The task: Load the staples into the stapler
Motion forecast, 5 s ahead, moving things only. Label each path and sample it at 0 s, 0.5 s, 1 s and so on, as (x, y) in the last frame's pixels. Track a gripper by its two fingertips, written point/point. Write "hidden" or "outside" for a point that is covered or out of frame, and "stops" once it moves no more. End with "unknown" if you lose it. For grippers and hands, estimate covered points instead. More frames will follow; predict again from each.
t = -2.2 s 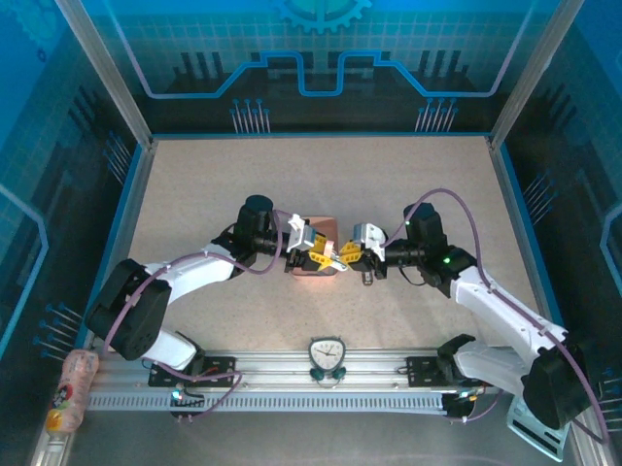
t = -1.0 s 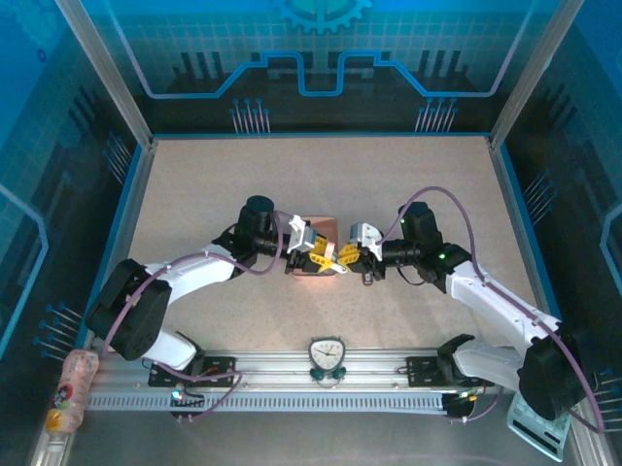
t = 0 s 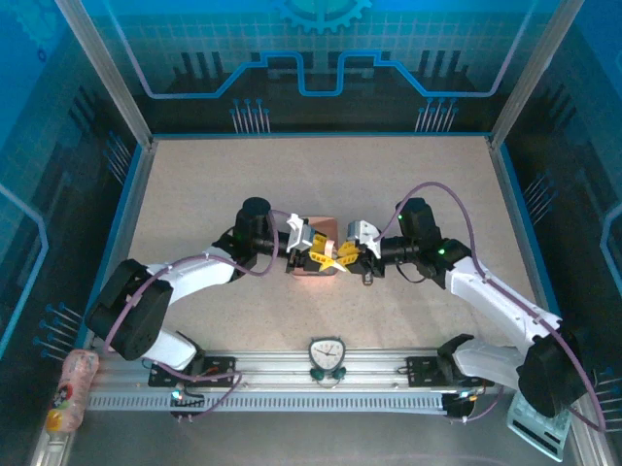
pink and white stapler: (331, 258) (332, 263) (331, 264) (331, 264) (332, 265) (333, 266) (335, 263) (338, 258) (344, 253) (380, 258) (402, 266)
grey staple strip: (335, 261) (345, 255) (344, 266) (337, 268) (340, 264) (359, 217) (365, 204) stops
robot's left gripper: (334, 252)/(332, 261) (332, 256)/(331, 266) (332, 258)/(330, 267) (332, 258)/(330, 268) (331, 259)/(329, 269) (332, 261)/(331, 270) (335, 258)/(333, 267) (337, 255)/(335, 265) (338, 251)/(336, 266) (334, 230)/(339, 256) (325, 221)/(337, 243)
robot's right gripper: (339, 262)/(339, 255) (347, 255)/(349, 246) (345, 266)/(346, 258) (339, 268)/(340, 264) (342, 266)/(342, 263) (365, 254)/(367, 252) (367, 257)/(374, 253) (337, 261)/(342, 241) (331, 252)/(332, 247) (379, 233)/(384, 230) (403, 254)/(408, 255)

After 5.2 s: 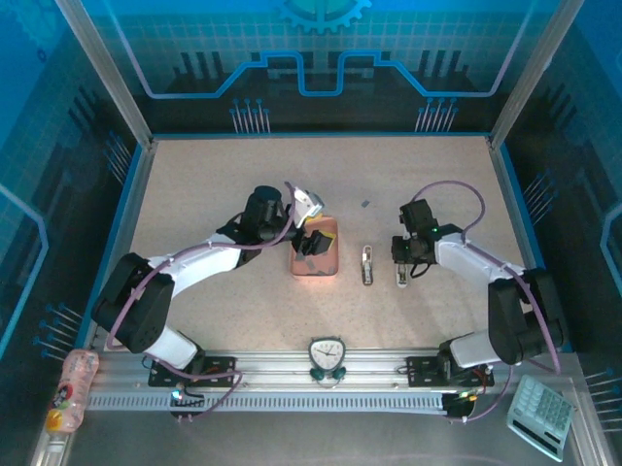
robot's left gripper: (320, 217)/(333, 238) (310, 211)/(326, 228) (286, 206)/(308, 218) (252, 214)/(277, 217) stops
robot's right gripper: (399, 254)/(404, 254) (396, 252)/(402, 252) (386, 234)/(399, 234) (320, 244)/(332, 242) (319, 255)/(331, 254) (320, 249)/(331, 248) (320, 250)/(330, 249) (317, 252)/(327, 250) (322, 249)/(333, 246) (323, 255)/(333, 253) (323, 255)/(331, 254)

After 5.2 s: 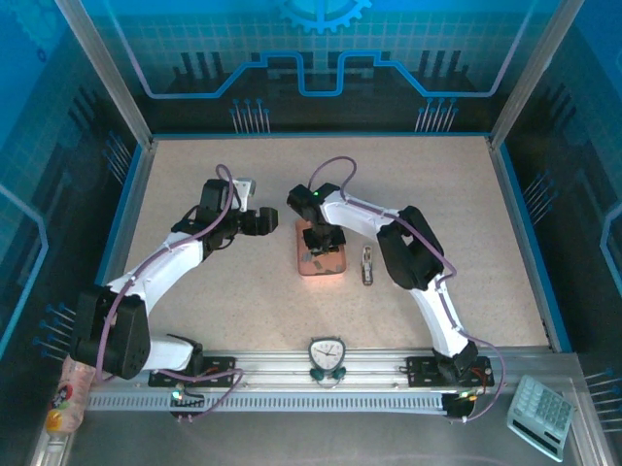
robot's left gripper: (247, 214)/(274, 217) (247, 214)/(274, 216) (253, 212)/(278, 215) (255, 212)/(279, 215) (255, 212)/(279, 215) (255, 212)/(279, 215) (256, 212)/(280, 215) (256, 212)/(280, 215) (256, 212)/(280, 215) (257, 212)/(281, 215) (274, 208)/(292, 218)
robot's right gripper: (323, 254)/(329, 253) (329, 248)/(334, 247) (368, 296)/(373, 295) (379, 321)/(385, 321) (376, 311)/(387, 312) (375, 310)/(384, 310) (377, 310)/(386, 311) (378, 310)/(389, 310) (377, 313)/(386, 314) (381, 304)/(386, 305) (397, 265)/(402, 266)

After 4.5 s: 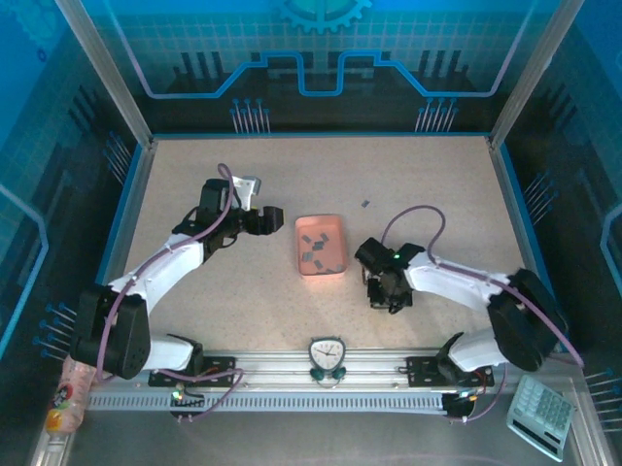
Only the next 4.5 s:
robot's left gripper: (257, 212)/(281, 215) (273, 209)/(291, 218) (291, 209)/(306, 225) stops
robot's right gripper: (381, 305)/(386, 305) (397, 266)/(402, 266) (401, 266)/(406, 267) (401, 268)/(406, 268) (398, 268)/(403, 269) stops

